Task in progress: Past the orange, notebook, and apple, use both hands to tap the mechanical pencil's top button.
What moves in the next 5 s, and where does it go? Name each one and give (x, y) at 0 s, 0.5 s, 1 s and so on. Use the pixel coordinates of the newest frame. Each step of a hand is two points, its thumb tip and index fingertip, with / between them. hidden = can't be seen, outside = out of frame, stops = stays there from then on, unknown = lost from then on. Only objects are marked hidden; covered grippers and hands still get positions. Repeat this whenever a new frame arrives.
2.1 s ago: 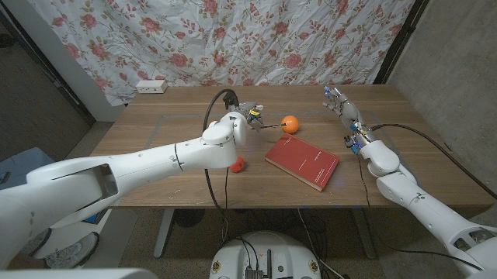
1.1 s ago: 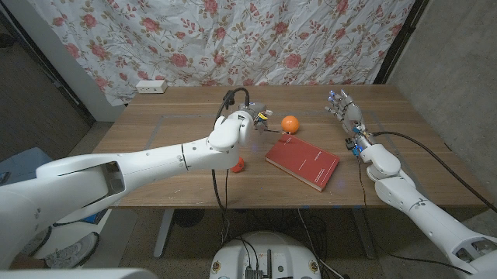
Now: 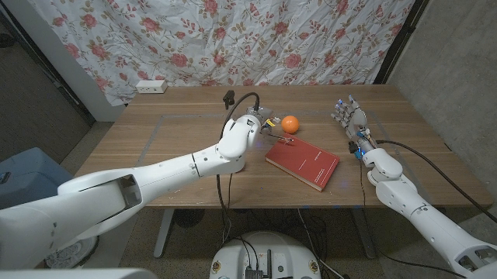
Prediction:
left robot hand: (265, 134)/(269, 130) (267, 136)/(271, 132) (268, 138)/(272, 134) (270, 139)/(274, 135) (271, 140)/(275, 136) (271, 140)/(276, 136) (272, 141)/(276, 136) (270, 142)/(275, 136) (266, 144)/(271, 134) (264, 142)/(268, 131) (267, 139)/(268, 129)
right robot hand: (350, 96)/(339, 101) (352, 98)/(340, 103) (352, 100)/(340, 106) (352, 102)/(341, 107) (353, 103)/(342, 108) (355, 104)/(343, 109) (356, 105)/(344, 110) (357, 106)/(345, 111) (357, 106)/(346, 111) (355, 105)/(345, 110) (354, 104)/(343, 109)

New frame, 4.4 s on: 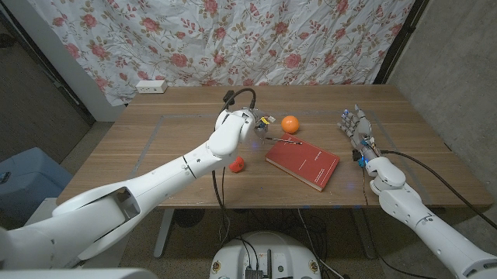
left robot hand: (263, 143)/(268, 132) (266, 140)/(268, 130) (270, 137)/(267, 128) (270, 133)/(265, 126) (262, 130)/(259, 124) (254, 128)/(252, 121) (248, 127)/(245, 120) (242, 128)/(238, 119) (236, 128)/(232, 118) (229, 127)/(225, 117) (222, 126)/(219, 116)
right robot hand: (356, 105)/(345, 110) (354, 104)/(344, 109) (352, 103)/(342, 108) (350, 103)/(340, 108) (347, 103)/(338, 108) (346, 102)/(338, 107) (346, 101)/(338, 106) (344, 101)/(337, 105) (342, 101)/(335, 105) (340, 100)/(333, 105) (338, 100)/(331, 104)

